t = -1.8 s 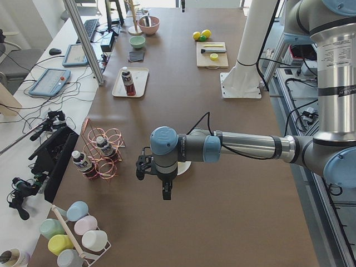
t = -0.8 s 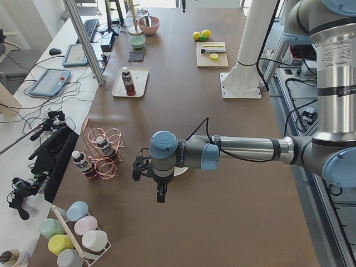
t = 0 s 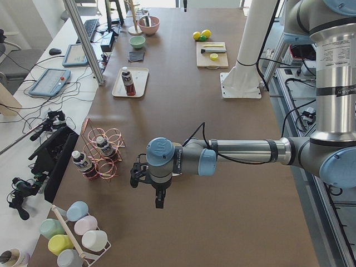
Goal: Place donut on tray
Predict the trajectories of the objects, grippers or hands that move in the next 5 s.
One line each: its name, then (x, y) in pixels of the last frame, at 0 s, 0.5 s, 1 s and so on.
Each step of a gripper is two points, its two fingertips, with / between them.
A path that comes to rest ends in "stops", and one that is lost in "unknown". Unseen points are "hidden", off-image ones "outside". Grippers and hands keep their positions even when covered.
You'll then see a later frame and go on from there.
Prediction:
white round plate: (173, 159) (173, 159) (173, 159) (173, 159) (173, 159) (173, 159) (173, 159) (173, 159) (174, 159) (174, 157) (172, 145)
yellow glazed donut: hidden hidden hidden hidden hidden (174, 156) (174, 156) (174, 156) (177, 155) (177, 154) (175, 142)
robot's left gripper: (160, 204)/(163, 183) (160, 198)/(163, 177) (155, 193)/(161, 173) (142, 182)/(150, 163) (147, 180)/(154, 163) (156, 181)/(162, 165) (162, 179)/(165, 169) (166, 179)/(169, 171) (167, 176)/(168, 174) (167, 175)/(167, 175) (165, 167)/(165, 167)
robot's right gripper: (184, 14)/(184, 9) (181, 7)/(181, 3) (179, 5)/(179, 1) (182, 7)/(180, 4) (177, 10)/(177, 7) (175, 15)/(176, 12) stops

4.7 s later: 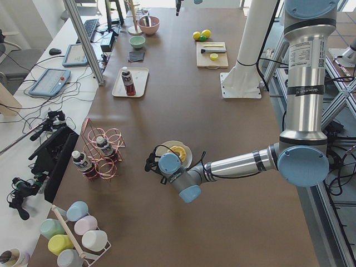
white round plate: (174, 157) (171, 136) (168, 114) (165, 94) (170, 82) (175, 71) (179, 63) (180, 63) stops
yellow glazed donut: (176, 154) (174, 133) (171, 112) (169, 91) (173, 80) (178, 69) (181, 62) hidden hidden hidden hidden
robot's left gripper: (167, 174)/(167, 173) (163, 160)/(163, 159) (160, 135)/(160, 135) (161, 108)/(161, 107) (168, 92)/(168, 91) (176, 80)/(176, 80) (180, 73)/(180, 73) (181, 73)/(181, 73) stops
robot's right gripper: (176, 17)/(176, 14) (174, 18)/(175, 15) (168, 24)/(170, 22) (165, 32)/(168, 30) (166, 40)/(171, 38) (170, 48)/(174, 45) (173, 53)/(176, 50) (178, 54)/(179, 52) (180, 55)/(181, 53) (183, 57)/(183, 55) (183, 57)/(184, 55)

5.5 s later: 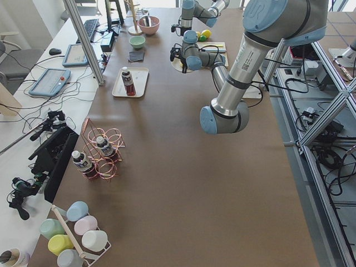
white round plate: (183, 62) (177, 62) (171, 61) (165, 61) (152, 66) (138, 72) (129, 76) stops
yellow glazed donut: hidden hidden hidden (167, 61) (153, 66) (140, 71) (131, 75) (132, 77) stops
robot's left gripper: (184, 73)/(184, 73) (184, 72)/(185, 71) (181, 73)/(183, 63) (172, 83)/(177, 71) (169, 94)/(175, 81) (169, 95)/(175, 82) (169, 95)/(175, 83) (168, 95)/(174, 83) (156, 111)/(164, 98) (138, 142)/(149, 128) (136, 175)/(148, 159)
robot's right gripper: (183, 56)/(183, 55) (183, 55)/(183, 55) (182, 55)/(182, 55) (172, 53)/(172, 53) (152, 56)/(152, 56) (140, 64)/(140, 64) (140, 72)/(141, 72) (137, 72)/(143, 70) (139, 60)/(147, 57) (151, 38)/(155, 33) (165, 14)/(165, 8)

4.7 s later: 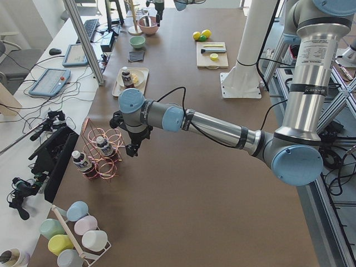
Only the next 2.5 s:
robot's left gripper: (136, 155)/(147, 139) (138, 187)/(149, 170) (145, 201)/(155, 182) (148, 205)/(158, 186) stops
robot's right gripper: (158, 27)/(160, 21) (171, 7)/(170, 1) (180, 0)/outside stops

